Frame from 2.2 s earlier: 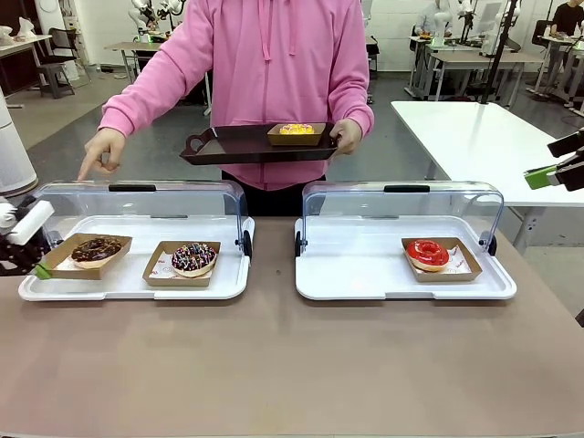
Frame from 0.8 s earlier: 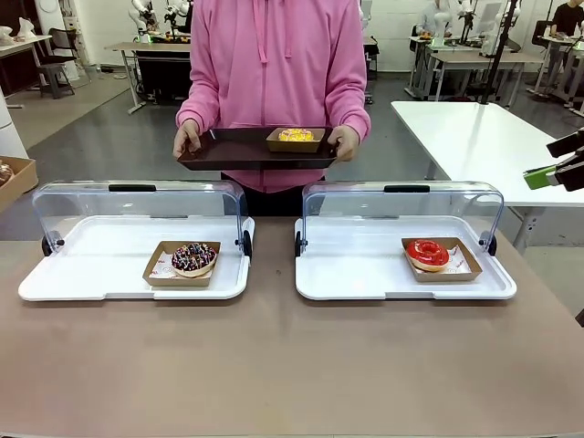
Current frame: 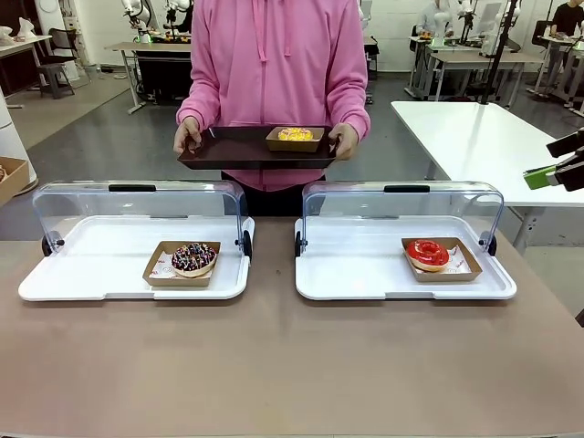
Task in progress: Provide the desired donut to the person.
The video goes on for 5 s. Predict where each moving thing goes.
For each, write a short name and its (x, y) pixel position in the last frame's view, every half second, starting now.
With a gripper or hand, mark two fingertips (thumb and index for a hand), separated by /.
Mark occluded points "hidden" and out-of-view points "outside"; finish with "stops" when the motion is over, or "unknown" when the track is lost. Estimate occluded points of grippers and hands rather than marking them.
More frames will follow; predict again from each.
chocolate donut in cardboard box: (0, 182) (0, 182) (0, 182) (0, 182) (5, 180) (42, 166) (134, 133) (196, 148) (222, 172) (223, 170) (226, 160)
dark brown serving tray: (257, 148) (251, 163) (249, 173) (248, 175) (247, 175) (247, 175) (247, 175) (247, 175) (247, 175) (248, 173) (253, 163)
yellow donut in cardboard box: (295, 139) (295, 149) (296, 157) (297, 159) (296, 159) (296, 159) (296, 159) (296, 159) (296, 159) (296, 157) (296, 148)
hand on the left: (199, 141)/(180, 154) (174, 148)/(161, 165) (160, 158)/(152, 173) (156, 161)/(151, 176) (155, 161)/(151, 175) (156, 161)/(151, 175) (157, 161)/(151, 175) (156, 161)/(151, 175) (156, 161)/(151, 175) (159, 159)/(154, 174) (171, 150)/(165, 166)
hand on the right: (330, 139)/(333, 157) (339, 156)/(344, 169) (344, 168)/(350, 177) (345, 171)/(351, 180) (344, 171)/(350, 180) (344, 171)/(350, 180) (344, 171)/(350, 180) (344, 171)/(350, 180) (344, 171)/(350, 180) (344, 169)/(350, 178) (342, 158)/(348, 167)
robot's left gripper: outside outside outside outside outside outside (111, 150)/(111, 150) (174, 169)/(174, 168) (193, 194)/(195, 187) (187, 192)/(195, 163) (180, 189)/(188, 161)

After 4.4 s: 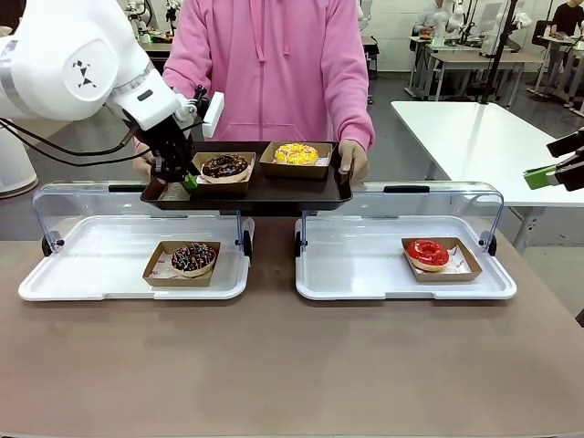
chocolate donut in cardboard box: (222, 172) (226, 162) (230, 151) (241, 141) (281, 135) (382, 130) (466, 147) (490, 164) (500, 171) stops
dark brown serving tray: (247, 175) (252, 165) (257, 155) (267, 145) (297, 138) (388, 129) (456, 145) (476, 161) (486, 167) stops
yellow donut in cardboard box: (296, 159) (296, 150) (297, 141) (301, 132) (320, 122) (380, 114) (428, 129) (448, 145) (457, 152) stops
hand on the left: (156, 161)/(151, 175) (169, 152)/(163, 167) (181, 143)/(174, 160) (198, 135)/(192, 153) (228, 130)/(237, 151) (355, 134)/(372, 152) (475, 162)/(473, 171) (503, 173)/(505, 184) (465, 186)/(467, 197) (384, 200)/(383, 210) (344, 205)/(338, 216)
hand on the right: (344, 171)/(350, 180) (342, 160)/(349, 169) (341, 150)/(347, 159) (343, 138)/(350, 147) (360, 122)/(369, 127) (407, 107)/(417, 109) (429, 114)/(438, 117) outside outside outside outside
robot's left gripper: (189, 193)/(197, 166) (180, 190)/(188, 158) (177, 189)/(187, 157) (178, 190)/(188, 158) (178, 190)/(188, 158) (178, 190)/(188, 158) (178, 190)/(188, 158) (124, 180)/(135, 150) (10, 208)/(22, 178) outside outside

